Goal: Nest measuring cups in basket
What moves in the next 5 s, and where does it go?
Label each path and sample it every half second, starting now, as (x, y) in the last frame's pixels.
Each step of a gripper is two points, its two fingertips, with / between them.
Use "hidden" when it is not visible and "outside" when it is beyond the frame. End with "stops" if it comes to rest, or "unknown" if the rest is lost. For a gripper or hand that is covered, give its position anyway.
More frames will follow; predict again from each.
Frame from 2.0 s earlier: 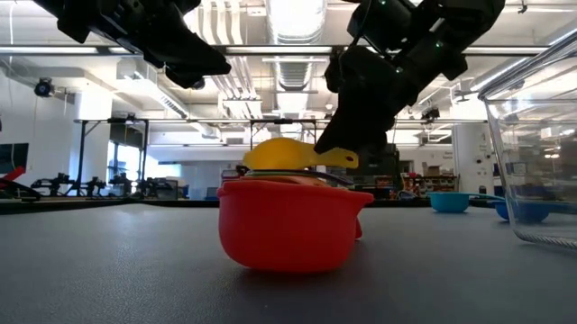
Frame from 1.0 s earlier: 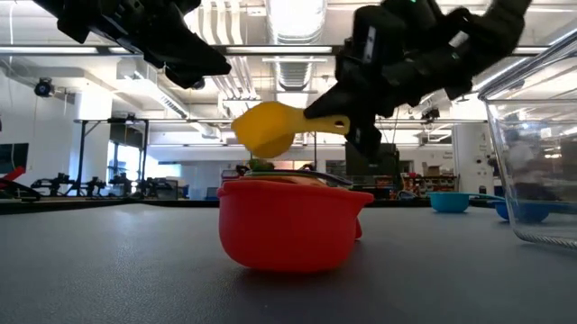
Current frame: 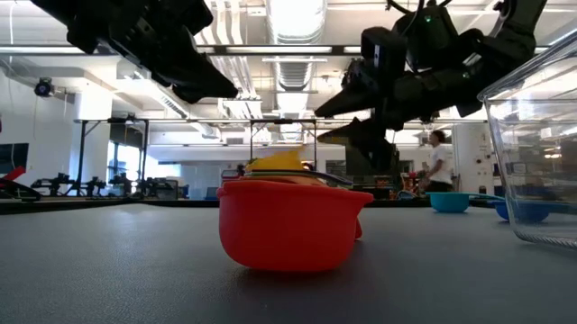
yellow measuring cup: (281, 169) (290, 180) (290, 180) (290, 180) (290, 180) (290, 180) (289, 180) (284, 178) (278, 177) (271, 176) (258, 178)
teal measuring cup: (456, 202) (456, 202) (456, 202) (456, 202) (452, 199) (429, 178) (387, 136) (352, 144) (317, 153) (282, 162) (259, 174)
orange measuring cup: (285, 197) (285, 197) (285, 197) (285, 197) (285, 197) (285, 197) (284, 197) (278, 195) (272, 194) (265, 194) (253, 197)
green measuring cup: (288, 188) (288, 188) (288, 188) (288, 188) (288, 188) (288, 188) (286, 188) (281, 186) (275, 185) (267, 184) (256, 187)
dark purple measuring cup: (289, 184) (289, 184) (289, 184) (289, 184) (289, 184) (289, 184) (288, 183) (283, 182) (277, 180) (269, 180) (257, 183)
robot's right gripper: (314, 111)/(315, 131) (364, 124)/(370, 132) (449, 152)/(456, 151) (460, 176)/(473, 171) (467, 213)/(480, 204) (449, 183)/(454, 182) (389, 126)/(394, 132) (324, 126)/(331, 133) (306, 173)/(311, 176) (301, 137)/(305, 143) (300, 101)/(301, 112)

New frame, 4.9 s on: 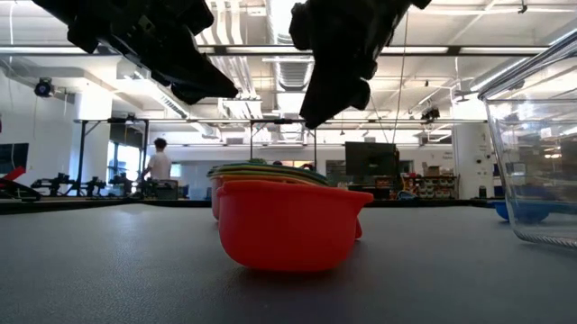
red measuring cup: (292, 224) (292, 224) (292, 224) (292, 224) (287, 215) (246, 218) (234, 224) (228, 166) (237, 125) (256, 157) (260, 167)
robot's left gripper: (236, 93)/(233, 88) (236, 91)/(233, 86) (236, 91)/(233, 86) (236, 91)/(233, 86) (235, 93)/(231, 89) (235, 94)/(231, 89) (235, 94)/(231, 89) (235, 94)/(232, 90) (226, 48)/(225, 43) (208, 47)/(207, 43) (208, 48)/(207, 44)
robot's right gripper: (301, 111)/(305, 119) (338, 104)/(316, 110) (330, 132)/(284, 136) (305, 85)/(256, 100) (343, 216)/(274, 202) (357, 249)/(284, 229) (332, 238)/(296, 227) (300, 180)/(286, 171) (285, 145)/(285, 141) (297, 162)/(297, 159) (366, 141)/(362, 138)

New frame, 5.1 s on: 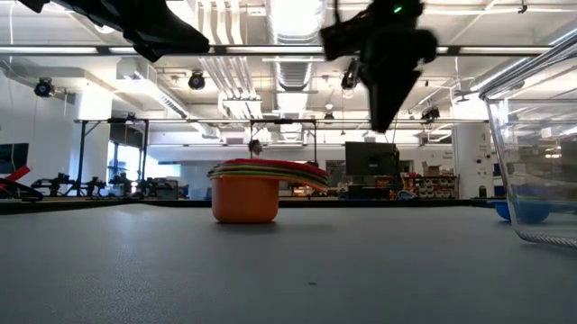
blue measuring cup: (529, 211) (529, 211) (529, 211) (525, 208) (491, 189) (457, 171) (375, 139) (296, 124) (272, 138) (261, 166) (261, 166)
robot's left gripper: (208, 48)/(207, 44) (213, 58)/(212, 55) (218, 61)/(217, 58) (218, 62)/(217, 58) (218, 62)/(217, 59) (218, 65)/(218, 62) (218, 65)/(218, 62) (212, 67)/(211, 65) stops
robot's right gripper: (380, 131)/(375, 130) (472, 120)/(470, 121) (551, 164)/(536, 165) (564, 205)/(537, 198) (563, 224)/(533, 212) (507, 195)/(506, 195) (369, 104)/(369, 104) (293, 120)/(293, 120) (277, 129)/(277, 128) (276, 134)/(277, 127) (287, 147)/(287, 154)

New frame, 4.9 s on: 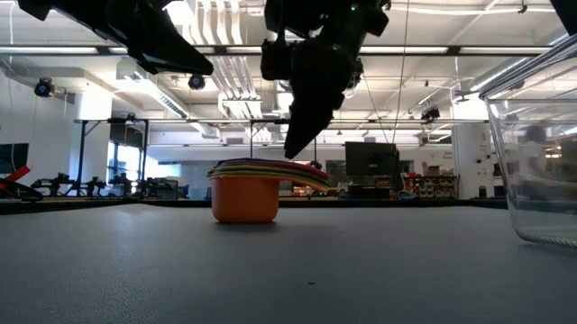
yellow measuring cup: (258, 178) (258, 178) (258, 178) (258, 178) (255, 178) (258, 149) (297, 80) (344, 43) hidden (572, 153) (569, 149)
teal measuring cup: (259, 174) (259, 174) (259, 174) (259, 174) (256, 174) (259, 144) (298, 75) (345, 39) hidden (572, 145) (569, 143)
red measuring cup: (261, 169) (261, 169) (261, 169) (261, 169) (258, 169) (260, 140) (299, 72) (346, 35) hidden (572, 139) (570, 136)
blue measuring cup: (261, 166) (261, 166) (261, 166) (261, 166) (259, 166) (261, 136) (300, 68) (347, 31) hidden (572, 128) (571, 129)
orange measuring cup: (253, 197) (253, 197) (253, 197) (253, 197) (250, 198) (253, 168) (293, 102) (412, 48) (534, 58) (565, 155) (567, 188)
green measuring cup: (256, 187) (256, 187) (256, 187) (256, 187) (253, 188) (256, 159) (295, 90) (343, 54) hidden (572, 164) (567, 161)
dark purple measuring cup: (257, 183) (257, 183) (257, 183) (257, 183) (254, 183) (257, 153) (296, 85) (343, 49) hidden (572, 158) (568, 155)
robot's left gripper: (211, 71)/(211, 68) (211, 72)/(211, 69) (211, 72)/(210, 70) (211, 72)/(210, 70) (211, 72)/(210, 70) (211, 72)/(210, 70) (211, 73)/(210, 70) (210, 74)/(210, 71) (214, 76)/(213, 74) (216, 86)/(216, 84) (217, 84)/(217, 82)
robot's right gripper: (286, 148)/(286, 154) (287, 149)/(289, 160) (289, 168)/(292, 180) (288, 205)/(298, 202) (288, 196)/(291, 194) (294, 178)/(295, 177) (319, 88)/(319, 94) (472, 11)/(458, 32) outside outside outside

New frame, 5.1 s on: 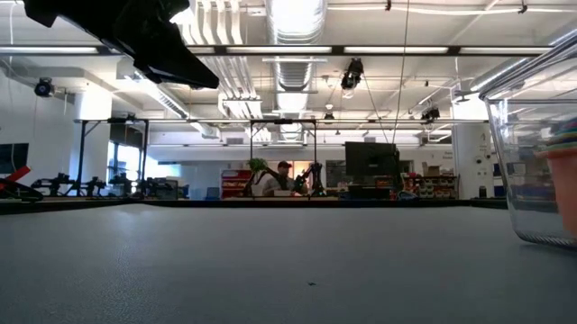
robot's left gripper: (217, 84)/(217, 82) (219, 71)/(218, 68) outside outside (131, 12)/(125, 5) (128, 55)/(122, 48) (125, 68)/(122, 65) (105, 62)/(105, 62) (119, 71)/(119, 71) stops
robot's right gripper: outside outside (363, 32)/(362, 33) outside (422, 16)/(422, 16) (463, 0)/(463, 0) (458, 33)/(458, 33) (458, 77)/(458, 77) (456, 89)/(456, 89) stops

